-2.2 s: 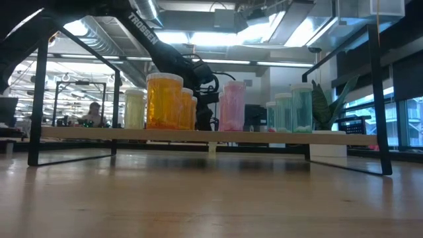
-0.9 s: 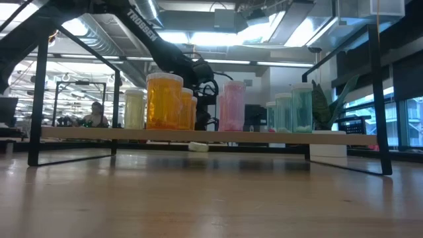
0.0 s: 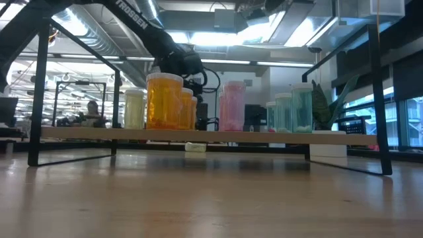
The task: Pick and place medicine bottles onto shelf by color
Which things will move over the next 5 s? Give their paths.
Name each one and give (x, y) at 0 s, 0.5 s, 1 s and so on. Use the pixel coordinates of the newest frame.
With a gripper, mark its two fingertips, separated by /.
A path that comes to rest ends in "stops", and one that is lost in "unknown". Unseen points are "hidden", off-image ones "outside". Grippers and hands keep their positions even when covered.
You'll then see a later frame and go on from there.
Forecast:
robot's left gripper: (186, 126)/(191, 127) (186, 123)/(188, 123) (190, 125)/(187, 127) (190, 128)/(187, 130) (194, 132)/(191, 134) (195, 139)/(192, 141) (193, 141)/(190, 143) (191, 141)/(188, 144) (191, 142)/(187, 145) (191, 142)/(187, 145) (190, 147)/(186, 150)
robot's right gripper: (266, 3)/(267, 7) (262, 14)/(263, 18) stops

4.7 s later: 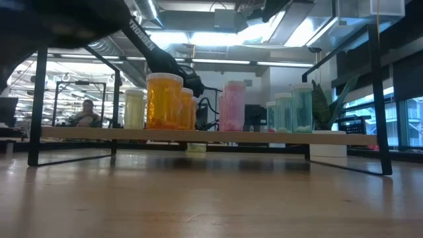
pale yellow medicine bottle: (196, 147) (195, 147) hidden hidden hidden (132, 59) (111, 31) (88, 7) hidden hidden hidden
robot's left gripper: (191, 145)/(187, 148) (189, 147)/(185, 150) (186, 140)/(183, 143) (179, 105)/(177, 108) (146, 75)/(144, 77) (122, 62)/(121, 63) (106, 36)/(104, 34) outside outside outside outside
robot's right gripper: (263, 15)/(263, 18) (263, 15)/(263, 18) (263, 15)/(263, 18) (263, 15)/(263, 18) (266, 14)/(263, 18) outside/(261, 9) outside/(258, 8) outside/(258, 8) outside outside outside

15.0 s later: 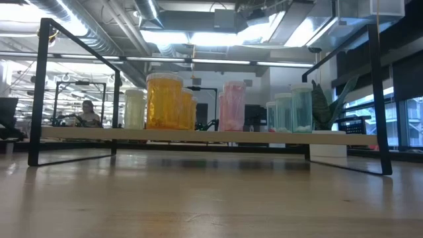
robot's left gripper: outside outside (89, 1)/outside outside outside (130, 5)/(129, 4) (142, 8)/(144, 8) outside outside outside outside

